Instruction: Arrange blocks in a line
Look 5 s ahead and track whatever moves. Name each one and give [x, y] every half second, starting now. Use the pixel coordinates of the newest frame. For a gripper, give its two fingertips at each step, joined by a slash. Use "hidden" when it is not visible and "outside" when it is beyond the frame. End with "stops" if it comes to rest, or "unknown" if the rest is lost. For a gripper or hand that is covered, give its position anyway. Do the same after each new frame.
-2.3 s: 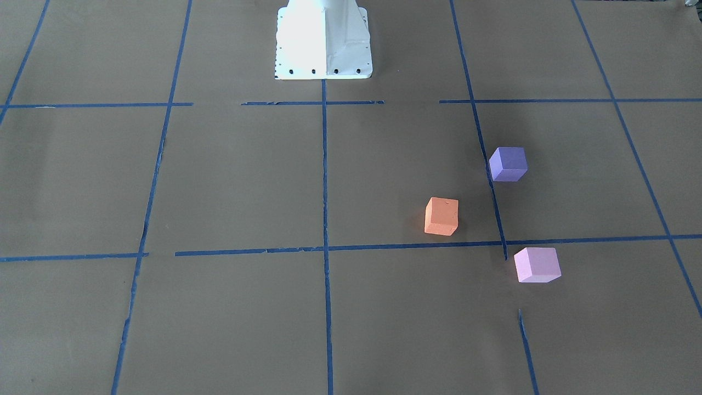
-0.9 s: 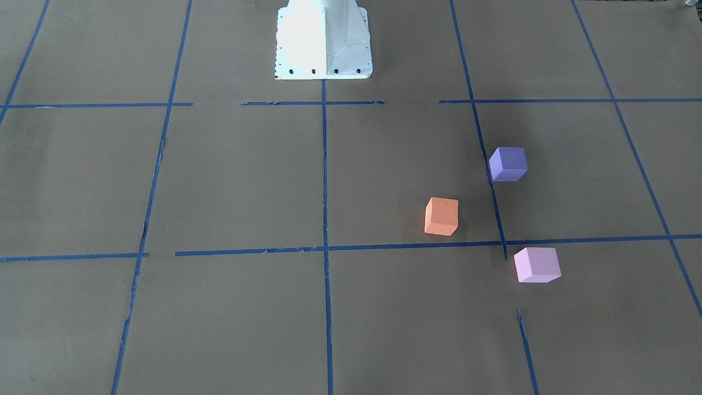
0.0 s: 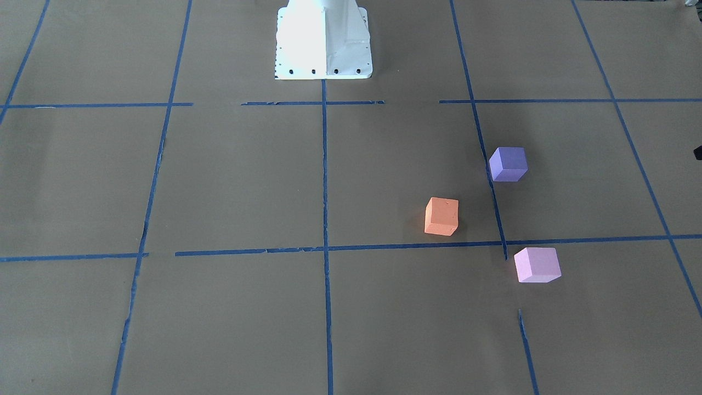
orange block: [441, 216] [441, 216] [441, 216] [441, 216] [441, 216] [441, 216] [441, 216] [441, 216] [472, 215] [497, 215] [513, 214]
robot's left gripper: outside/[698, 157] [636, 178]/[596, 169] [526, 194]/[484, 184] [477, 206]/[435, 199] [465, 213]/[424, 207] [462, 219]/[423, 213] [458, 221]/[419, 215] [452, 222]/[425, 218] [464, 221]/[441, 218] [524, 213]/[500, 213] [545, 205]/[523, 206]

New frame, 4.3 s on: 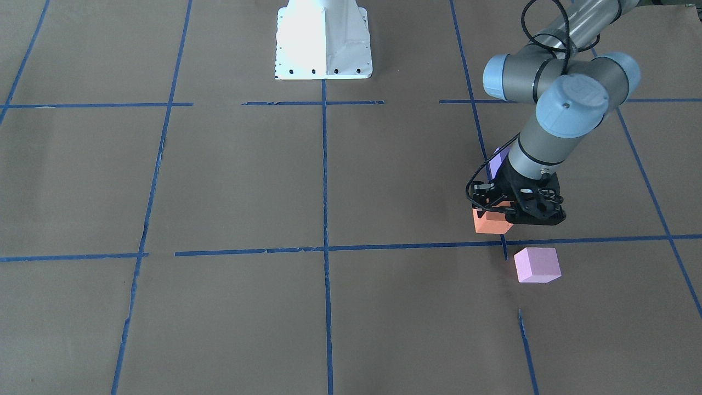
orange block: [491, 215] [507, 214] [522, 213] [531, 213] [526, 212] stops
robot's left gripper: [501, 217]/[477, 216] [546, 207]/[523, 209] [542, 210]/[521, 211] [539, 216]/[518, 217] [530, 215]/[510, 216] [529, 216]/[508, 216] [535, 215]/[503, 215] [538, 214]/[502, 214] [560, 211]/[519, 210] [580, 203]/[537, 202] [681, 203]/[634, 199]

